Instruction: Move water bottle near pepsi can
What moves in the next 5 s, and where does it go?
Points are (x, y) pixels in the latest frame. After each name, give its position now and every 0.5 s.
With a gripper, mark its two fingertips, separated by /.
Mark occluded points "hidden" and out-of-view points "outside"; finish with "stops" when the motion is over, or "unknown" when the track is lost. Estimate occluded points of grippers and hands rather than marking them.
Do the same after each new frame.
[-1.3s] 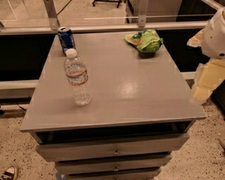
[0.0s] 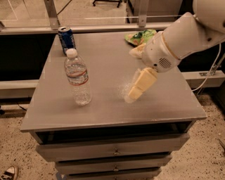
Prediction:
clear plastic water bottle: (78, 78) (78, 78) (78, 78) (76, 79) (78, 76) (89, 66) (91, 62) (89, 56) (87, 43) (86, 32) (85, 30)
white gripper with yellow fingers: (128, 101)/(130, 53) (101, 105)/(107, 57) (81, 107)/(87, 62) (67, 102)/(72, 69) (68, 92)/(72, 73) (78, 81)/(82, 64) (81, 76)/(84, 60) (79, 70)/(83, 54) (78, 55)/(81, 41) (77, 43)/(80, 32) (77, 39)/(80, 30)

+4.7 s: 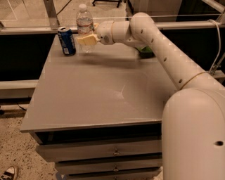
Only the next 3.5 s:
clear plastic water bottle: (85, 29) (85, 30) (85, 31) (84, 31) (82, 30) (80, 30) (80, 30) (82, 30)
white gripper with yellow fingers: (77, 39)/(80, 29) (77, 39)/(80, 30) (76, 40)/(79, 30) (75, 43)/(79, 30) (73, 50)/(79, 27) (77, 50)/(84, 26) (85, 49)/(94, 23) (91, 48)/(103, 20)

